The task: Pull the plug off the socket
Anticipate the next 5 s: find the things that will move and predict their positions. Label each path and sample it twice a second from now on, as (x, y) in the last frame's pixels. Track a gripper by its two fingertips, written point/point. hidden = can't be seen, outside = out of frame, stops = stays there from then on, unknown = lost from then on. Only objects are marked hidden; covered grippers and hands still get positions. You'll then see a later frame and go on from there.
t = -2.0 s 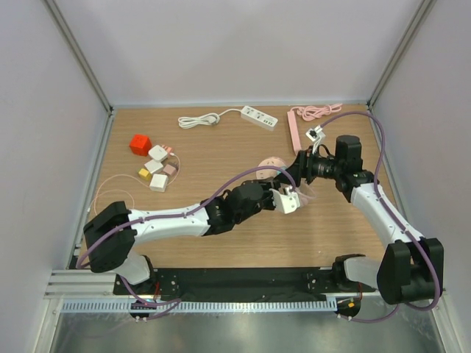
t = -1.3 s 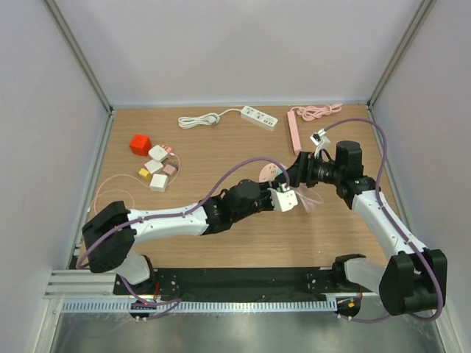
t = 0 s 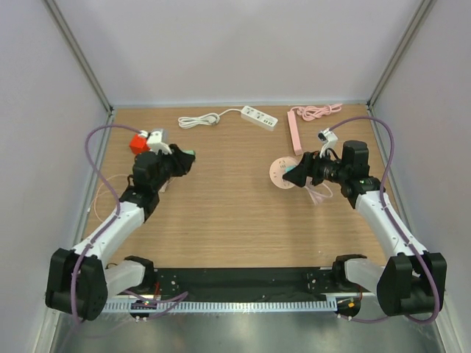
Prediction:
round pink socket: (284, 173) (283, 174) (283, 174) (283, 174) (281, 176) (275, 180) (267, 187) (262, 192) (257, 198) (253, 199) (253, 195)
small green plug: (188, 154) (151, 163) (141, 157) hidden hidden (124, 155) stops
teal plug: (291, 171) (290, 171) (290, 171) (291, 171) (288, 174) (285, 177) (278, 183) (275, 188) (271, 194) (266, 193) (266, 188)
robot's left gripper: (188, 156)/(193, 156) (149, 164)/(151, 159) (140, 158)/(141, 153) (138, 163)/(142, 152) (136, 152)/(146, 136) (205, 169)/(220, 165) (246, 190)/(260, 192) (261, 189)/(267, 191) (258, 193)/(262, 194) (250, 199)/(255, 197) (248, 198)/(253, 196)
robot's right gripper: (284, 176)/(297, 171) (284, 176)/(297, 171) (284, 176)/(297, 171) (284, 176)/(297, 172) (283, 178)/(294, 173) (279, 183)/(286, 176) (274, 190)/(278, 181) (271, 194)/(273, 185) (270, 190)/(278, 179) (264, 191)/(274, 180) (264, 193)/(267, 190)

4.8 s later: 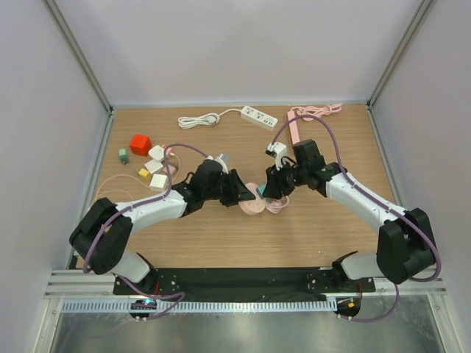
round pink socket: (252, 199) (257, 188) (235, 192) (218, 203) (209, 214) (205, 218) (203, 218) (211, 222) (225, 217) (235, 212) (249, 193)
teal plug: (263, 191) (271, 180) (273, 177) (251, 170) (199, 169) (167, 172) (163, 166) stops
robot's left gripper: (248, 199)/(254, 196) (251, 188)/(257, 185) (224, 192)/(231, 190) (213, 204)/(219, 204) (204, 212)/(210, 212) (198, 217)/(204, 216) (198, 217)/(204, 216) (205, 220)/(210, 222) (224, 214)/(228, 220) (235, 207)/(238, 214) (229, 192)/(240, 212)
robot's right gripper: (264, 195)/(268, 190) (271, 183)/(276, 179) (275, 181)/(278, 177) (260, 180)/(264, 177) (188, 171)/(192, 171) (163, 172)/(167, 174) (160, 171)/(177, 171) (225, 178)/(227, 155) (255, 231)/(247, 207) (242, 222)/(238, 204) (249, 210)/(247, 203)

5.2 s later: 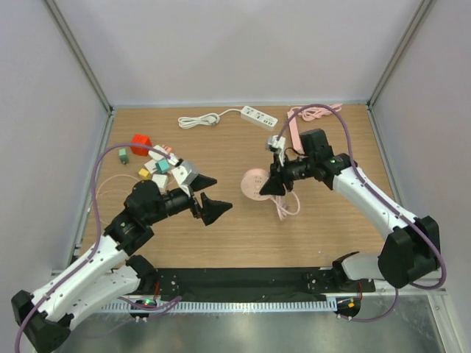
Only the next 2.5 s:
round pink socket: (256, 184) (291, 147) (278, 143) (268, 141) stops
robot's left gripper: (217, 181)/(232, 203) (192, 185)/(213, 204) (185, 185)/(207, 204) (182, 184)/(205, 201) (162, 177)/(189, 182) (136, 182)/(162, 174)
robot's right gripper: (260, 192)/(262, 185) (289, 152)/(295, 153) (262, 144)/(267, 145) (267, 142)/(286, 142) (321, 140)/(348, 138) (351, 161)/(383, 166)

